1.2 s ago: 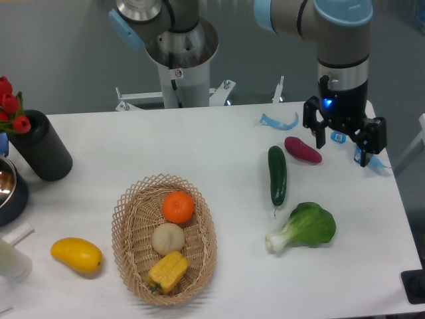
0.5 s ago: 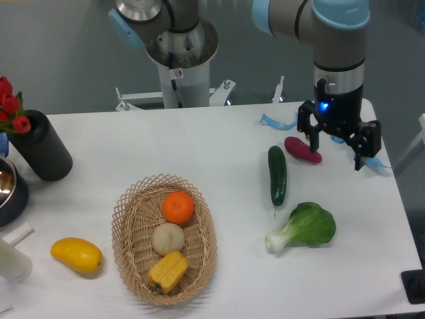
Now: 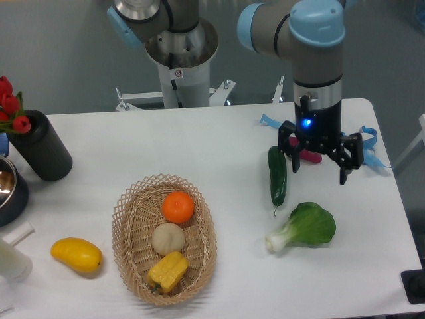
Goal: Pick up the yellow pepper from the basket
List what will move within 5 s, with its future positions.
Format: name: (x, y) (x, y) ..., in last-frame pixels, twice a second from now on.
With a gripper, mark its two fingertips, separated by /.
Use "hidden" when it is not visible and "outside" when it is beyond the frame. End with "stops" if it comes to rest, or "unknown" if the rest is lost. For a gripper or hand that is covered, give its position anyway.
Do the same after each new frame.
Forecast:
gripper: (341, 182)/(297, 171) (324, 201)/(279, 194) (298, 218)/(253, 213) (242, 244)/(201, 233) (206, 259)/(168, 243) (193, 266)/(159, 246) (189, 270)/(158, 248) (185, 273)/(155, 251) (183, 275)/(153, 252) (180, 277)/(151, 255) (173, 274)/(157, 262)

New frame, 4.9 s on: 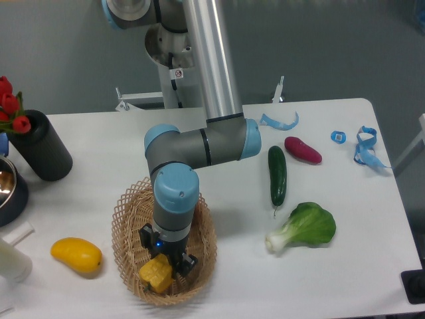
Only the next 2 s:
yellow bell pepper: (159, 271) (177, 271) (195, 272) (264, 258) (290, 249)
gripper: (175, 275)/(156, 261) (172, 275)/(158, 264) (210, 273)/(192, 264) (289, 254)/(267, 247) (307, 248)/(285, 241)

